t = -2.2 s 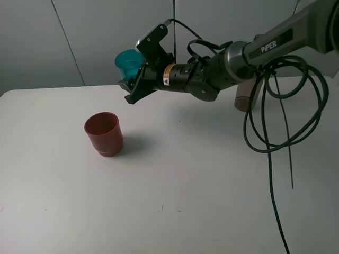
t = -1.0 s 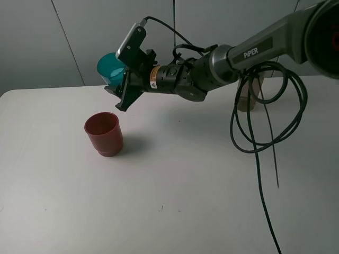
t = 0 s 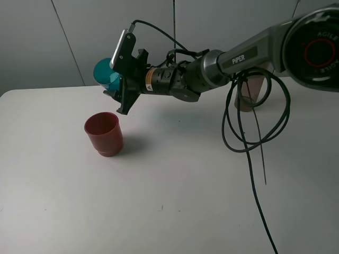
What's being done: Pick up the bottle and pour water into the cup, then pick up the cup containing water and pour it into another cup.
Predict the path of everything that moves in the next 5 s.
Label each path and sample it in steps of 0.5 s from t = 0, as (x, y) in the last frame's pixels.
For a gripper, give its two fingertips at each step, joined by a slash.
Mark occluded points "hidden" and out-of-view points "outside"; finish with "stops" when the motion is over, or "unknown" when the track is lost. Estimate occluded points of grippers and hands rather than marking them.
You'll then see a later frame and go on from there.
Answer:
teal translucent cup: (110, 75) (105, 79) (104, 80) (104, 79) (104, 77) (102, 74) (101, 74) (100, 72) (99, 72) (98, 72) (97, 69)
black robot gripper: (104, 92)/(116, 71) (100, 96)/(107, 73) (102, 98)/(104, 72) (105, 96)/(102, 71) (107, 93)/(101, 68) (107, 89)/(96, 65) (109, 86)/(93, 65) (109, 83)/(91, 65) (109, 82)/(89, 65) (109, 81)/(88, 65) (107, 80)/(89, 62)

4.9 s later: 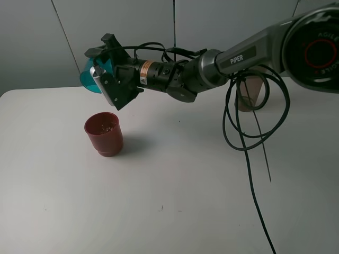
teal translucent cup: (98, 72) (97, 60) (130, 47) (175, 70) (207, 98) (205, 105) (205, 110) (205, 114) (204, 117) stops
black robot gripper: (109, 81)/(87, 65) (100, 77)/(97, 52) (118, 64)/(137, 48) (158, 84)/(182, 70) (189, 107)/(213, 95) (186, 111)/(212, 100) (187, 117)/(213, 106) (185, 123)/(215, 110) (182, 129)/(216, 114) (212, 114)/(239, 102) (243, 99)/(262, 90)

